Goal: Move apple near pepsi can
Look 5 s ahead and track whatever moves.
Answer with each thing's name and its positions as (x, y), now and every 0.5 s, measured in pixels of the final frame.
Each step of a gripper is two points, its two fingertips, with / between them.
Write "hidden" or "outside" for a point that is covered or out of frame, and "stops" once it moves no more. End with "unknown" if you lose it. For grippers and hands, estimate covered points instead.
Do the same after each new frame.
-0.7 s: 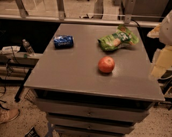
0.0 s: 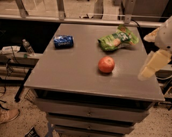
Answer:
red apple: (106, 64) (106, 64) (106, 64) (106, 64) (106, 64) (106, 64) (106, 65) (105, 64) (102, 60) (101, 57) (94, 52)
robot gripper: (140, 78)/(144, 39) (128, 73)/(138, 38) (124, 72)/(136, 38) (114, 75)/(126, 45) (107, 76)/(120, 49) (103, 77)/(116, 52) (100, 74)/(111, 55) (99, 70)/(106, 57) (96, 66)/(104, 53) (95, 63)/(103, 50) (89, 57)/(96, 45)

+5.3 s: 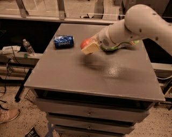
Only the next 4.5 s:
red apple: (88, 46) (82, 43) (78, 43) (76, 44) (75, 45) (75, 46) (75, 46) stops
robot gripper: (83, 51)/(90, 40) (76, 48)/(83, 36) (72, 48)/(79, 37) (70, 49)/(77, 38) (70, 50)/(77, 39) (69, 50)/(77, 39) (70, 51)/(79, 38) (71, 52)/(83, 35) (71, 53)/(86, 33) (82, 50)/(98, 31)

